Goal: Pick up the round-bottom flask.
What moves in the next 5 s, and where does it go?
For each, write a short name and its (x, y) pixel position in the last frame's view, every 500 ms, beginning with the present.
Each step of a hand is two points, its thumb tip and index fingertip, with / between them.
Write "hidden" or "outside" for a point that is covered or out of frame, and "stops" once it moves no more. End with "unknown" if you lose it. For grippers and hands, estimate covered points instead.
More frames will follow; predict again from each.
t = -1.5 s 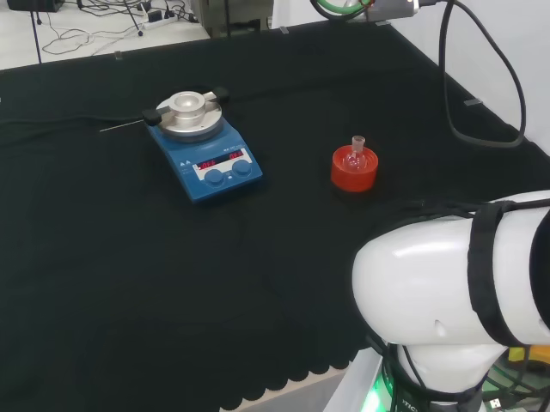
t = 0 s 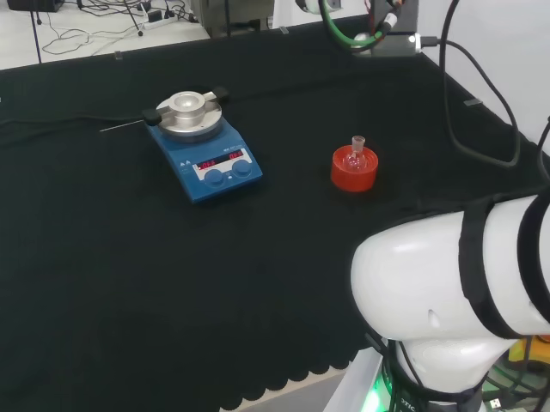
white robot hand: (300, 3)/(331, 0) (312, 38)/(339, 23) (321, 79)/(348, 54) (326, 115)/(350, 89) (333, 129)/(357, 101) (338, 136)/(361, 110) (342, 144)/(365, 118) (347, 151)/(369, 125) (348, 152)/(369, 128) stops

